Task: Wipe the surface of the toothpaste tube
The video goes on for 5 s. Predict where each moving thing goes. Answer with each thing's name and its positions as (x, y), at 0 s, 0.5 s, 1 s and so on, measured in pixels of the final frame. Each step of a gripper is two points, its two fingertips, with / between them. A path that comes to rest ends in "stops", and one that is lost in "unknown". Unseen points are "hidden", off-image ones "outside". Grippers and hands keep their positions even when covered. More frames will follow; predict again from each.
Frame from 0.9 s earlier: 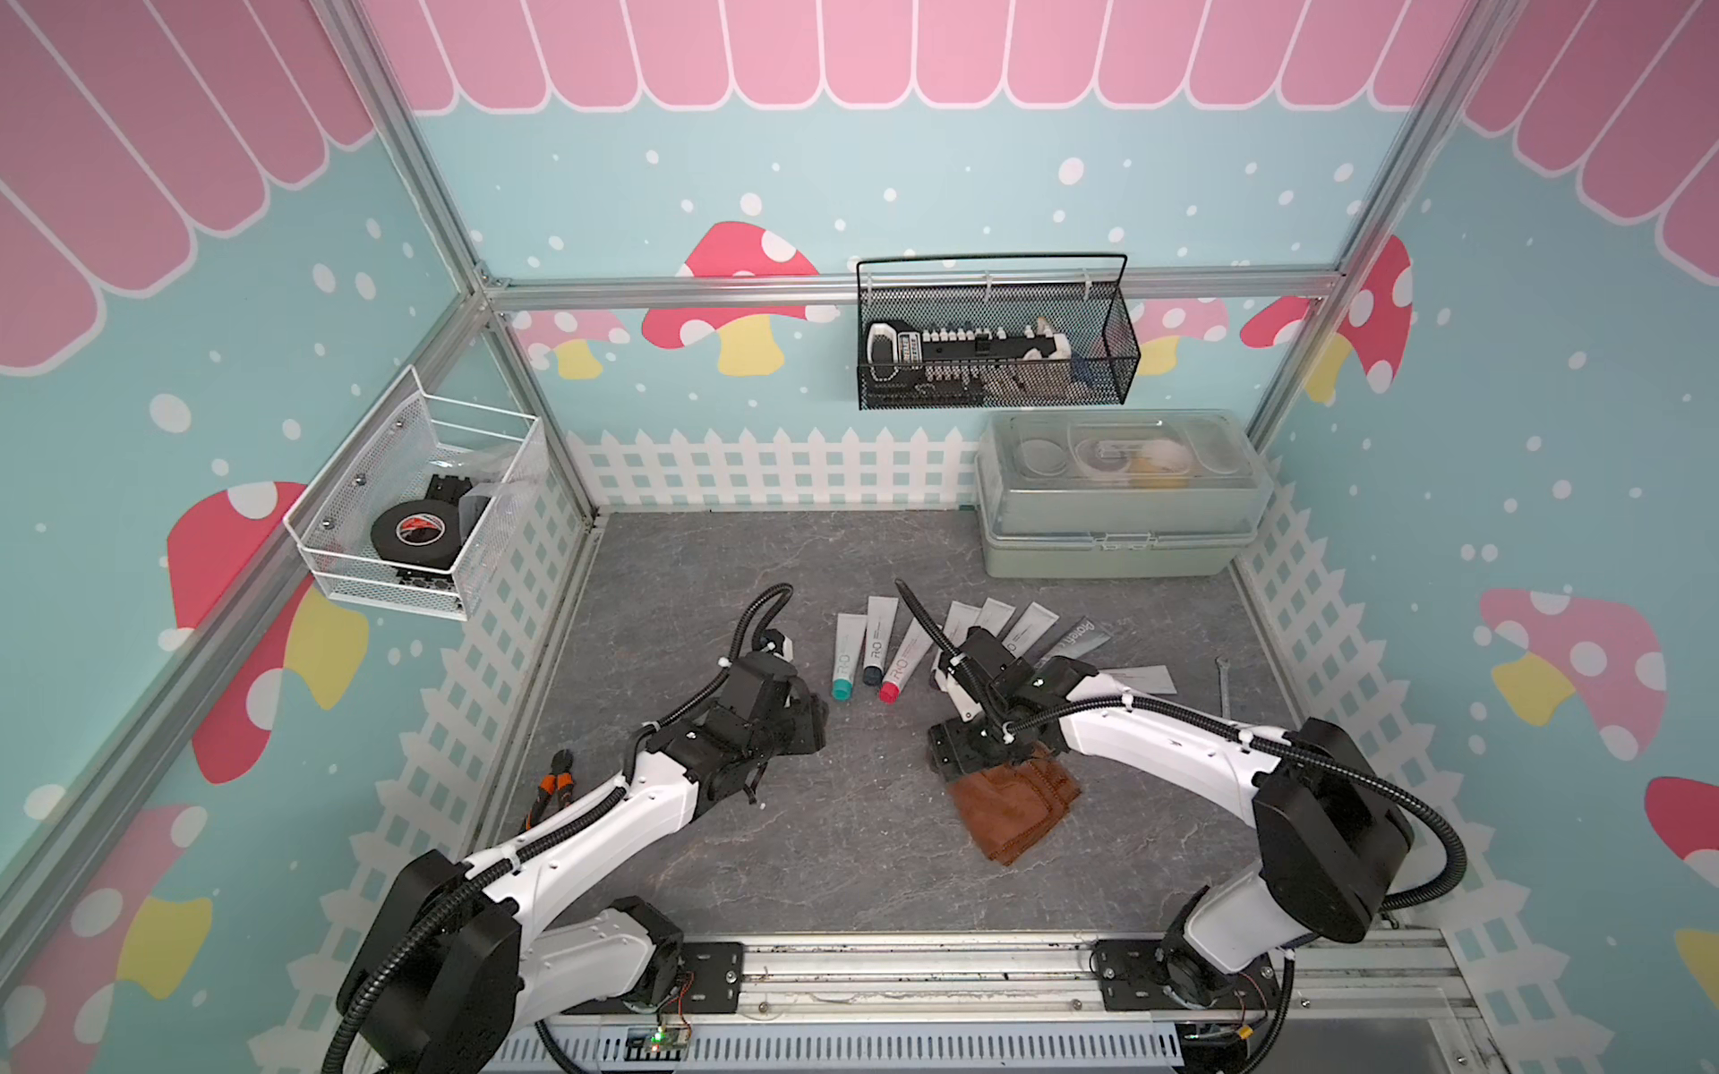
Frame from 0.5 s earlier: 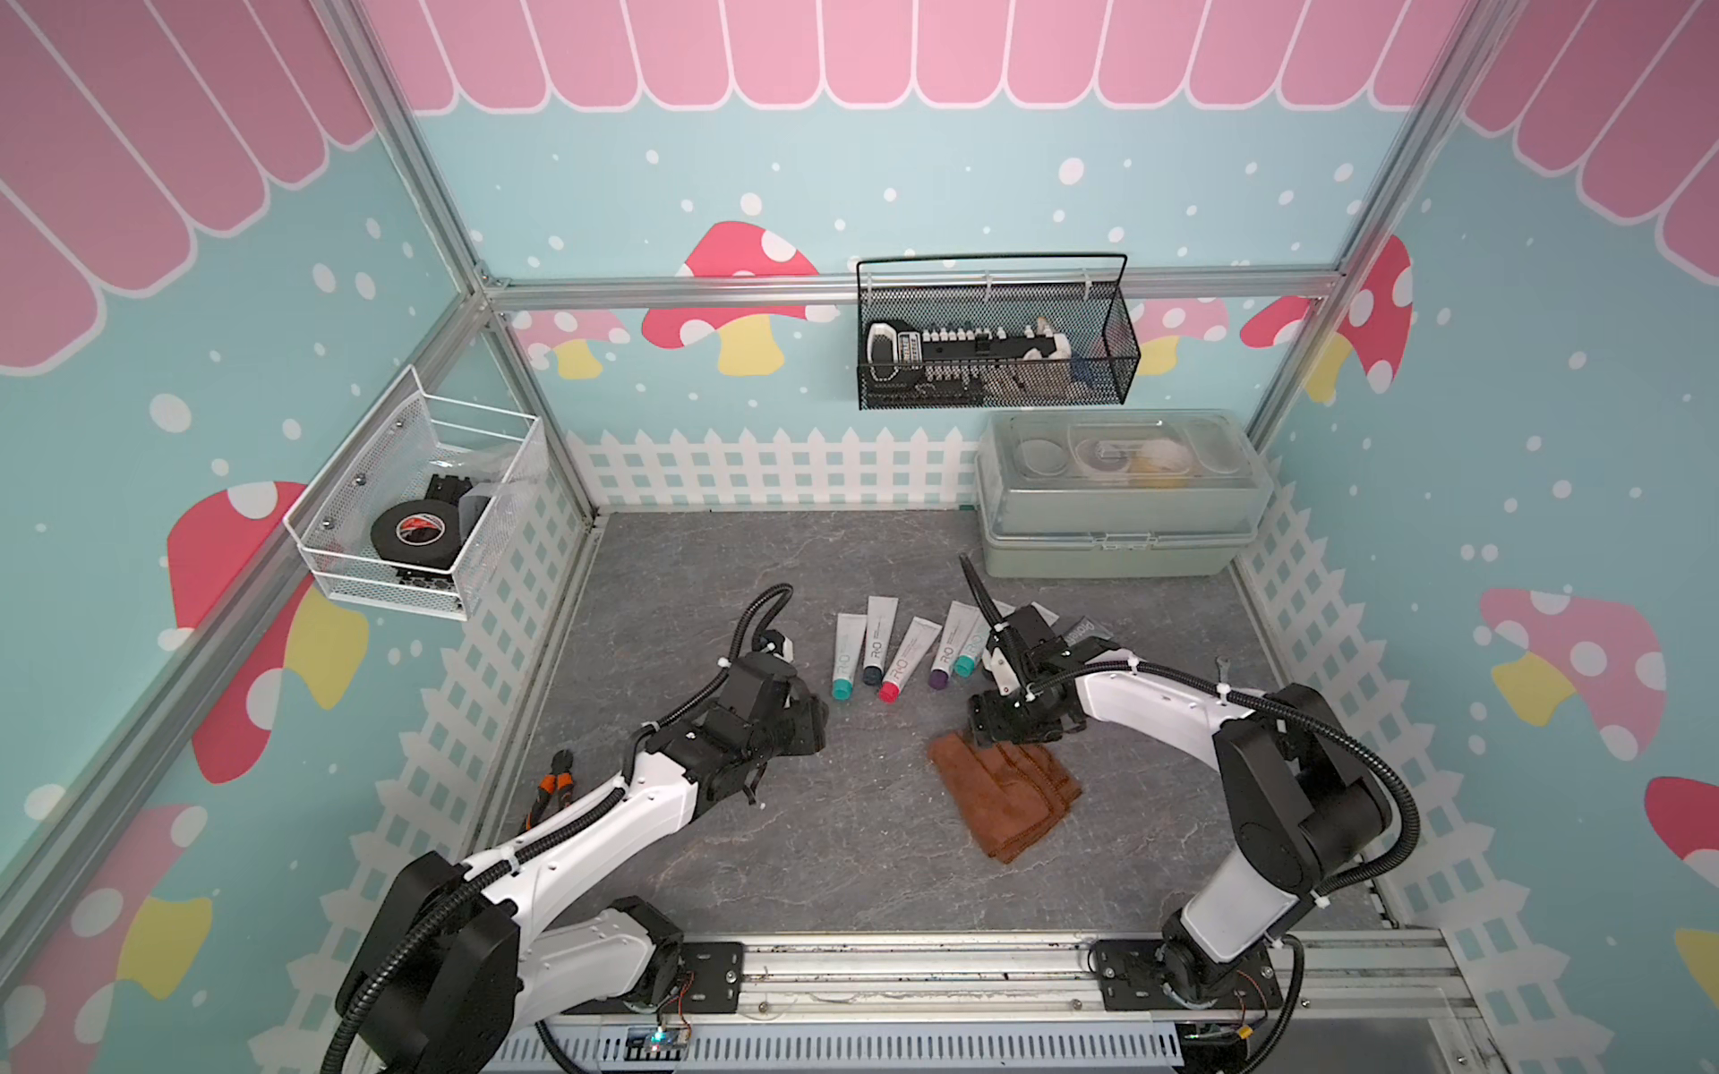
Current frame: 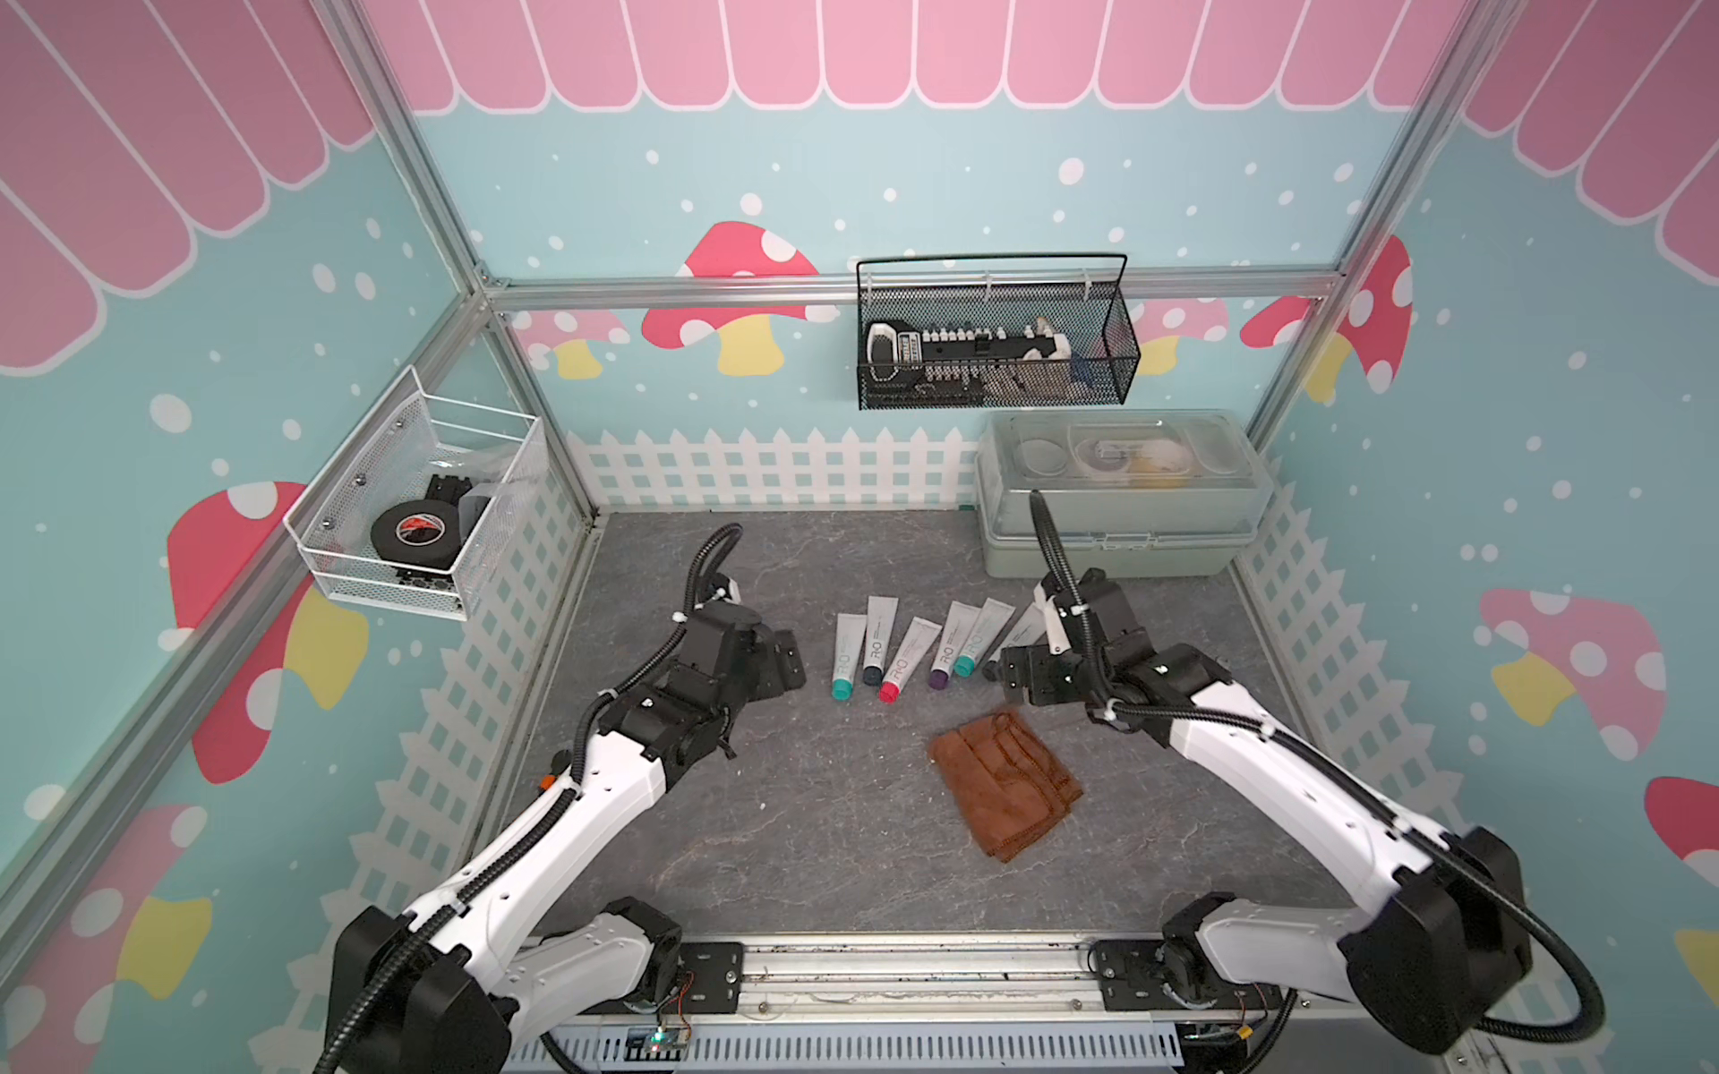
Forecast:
robot's left gripper: (721, 655)/(792, 641) (647, 685)/(721, 678) (654, 656)/(723, 649) stops
robot's right gripper: (1002, 668)/(1066, 661) (1064, 678)/(1136, 664) (1129, 683)/(1200, 690) (1127, 641)/(1196, 649) (1123, 645)/(1191, 652) (1123, 645)/(1191, 652) (1123, 645)/(1191, 652) (1124, 650)/(1193, 657) (1126, 642)/(1194, 650) (1121, 649)/(1189, 655) (1124, 659)/(1193, 666)

